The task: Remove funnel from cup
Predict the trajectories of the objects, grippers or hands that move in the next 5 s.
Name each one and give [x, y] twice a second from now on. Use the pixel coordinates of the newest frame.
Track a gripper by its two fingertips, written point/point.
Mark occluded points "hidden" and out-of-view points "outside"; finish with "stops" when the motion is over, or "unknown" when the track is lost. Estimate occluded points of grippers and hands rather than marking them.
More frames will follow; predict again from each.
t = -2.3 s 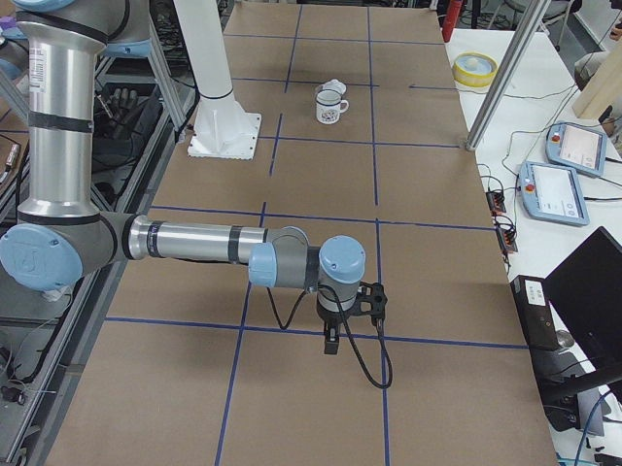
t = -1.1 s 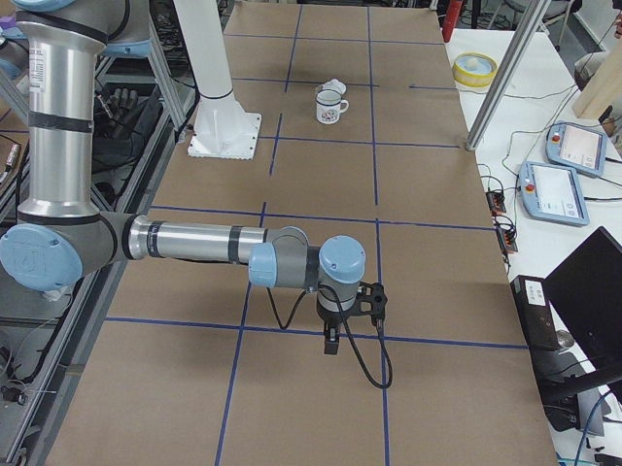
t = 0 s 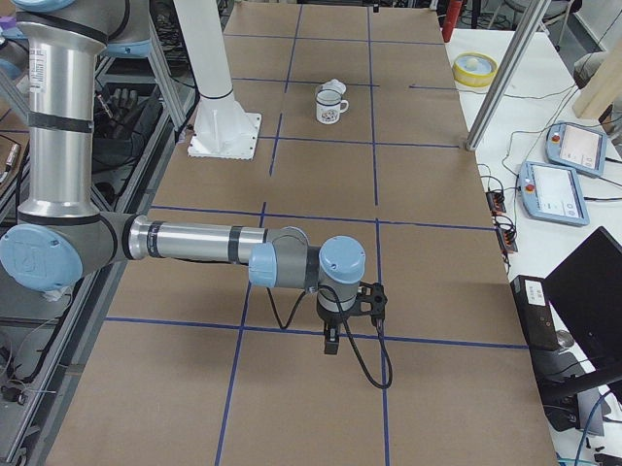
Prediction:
clear glass funnel: [328, 97] [328, 97] [328, 97] [328, 97] [328, 97] [328, 97] [328, 97] [328, 97] [326, 94] [324, 91] [334, 76]
robot's left gripper: [374, 8]/[373, 17] [362, 38]/[363, 48] [343, 63]/[345, 74] [328, 84]/[330, 96] [322, 97]/[324, 111] [321, 102]/[321, 111] [322, 103]/[323, 110] [324, 105]/[325, 111] [324, 104]/[324, 105] [321, 88]/[321, 88] [337, 61]/[337, 61]

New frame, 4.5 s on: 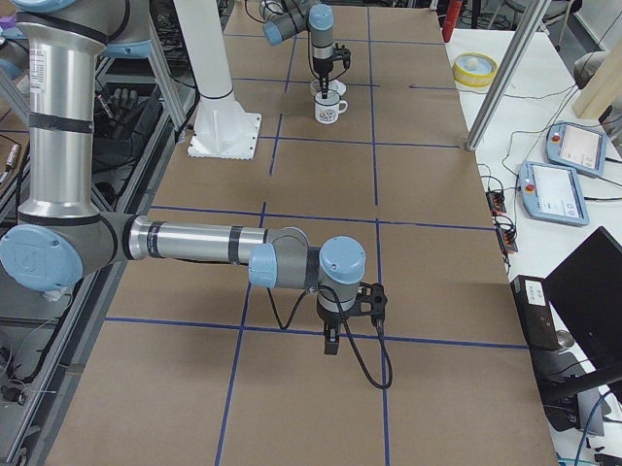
clear glass funnel: [324, 90] [335, 74] [346, 59] [371, 69] [383, 83] [387, 92] [389, 93] stops
robot's left gripper: [322, 85]/[322, 86] [338, 59]/[338, 59] [364, 63]/[365, 63] [388, 72]/[388, 72] [397, 77]/[398, 76] [393, 87]/[394, 87] [395, 88]/[396, 88] [396, 88]/[397, 88] [395, 90]/[397, 89] [388, 91]/[400, 85] [376, 80]/[387, 78]

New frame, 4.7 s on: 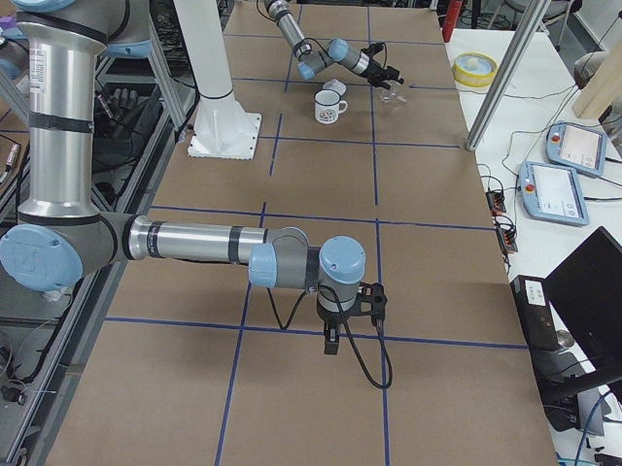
robot's left gripper: [387, 89]/[399, 85] [368, 74]/[378, 74] [350, 73]/[356, 81] [339, 73]/[338, 83] [336, 76]/[335, 87] [336, 79]/[336, 89] [336, 80]/[336, 89] [336, 80]/[336, 88] stops

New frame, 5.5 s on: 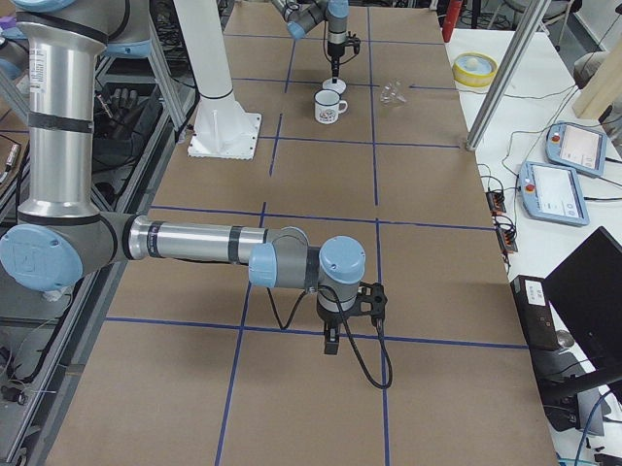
white lid with knob: [334, 85] [336, 73] [337, 62] [333, 78] [329, 91] stops
robot's left gripper: [332, 81]/[332, 85] [338, 58]/[339, 62] [332, 61]/[334, 65] [329, 80]/[332, 85] [328, 86]/[329, 91] [326, 87]/[328, 91] [325, 88]/[327, 92] [325, 88]/[326, 93] [325, 89]/[326, 93] [324, 85]/[328, 95] [323, 82]/[328, 93]

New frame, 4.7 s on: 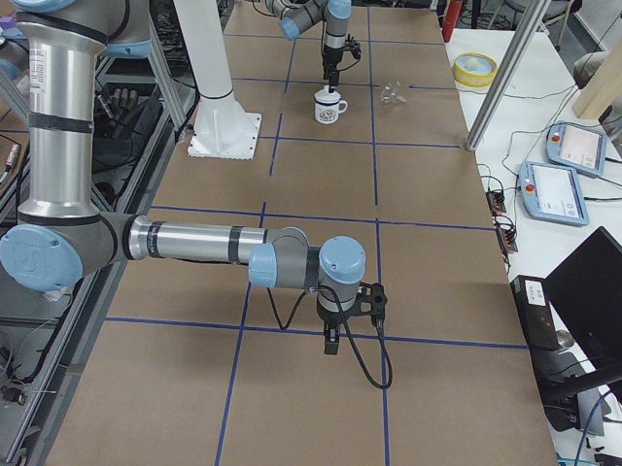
robot's left gripper: [324, 83]/[329, 95] [323, 79]/[327, 91] [326, 85]/[330, 95] [330, 94]/[334, 103] [330, 97]/[334, 105] [328, 101]/[333, 110] [328, 97]/[332, 106] [347, 68]/[351, 74] [368, 37]/[368, 46] [376, 6]/[373, 17] outside/[353, 4]

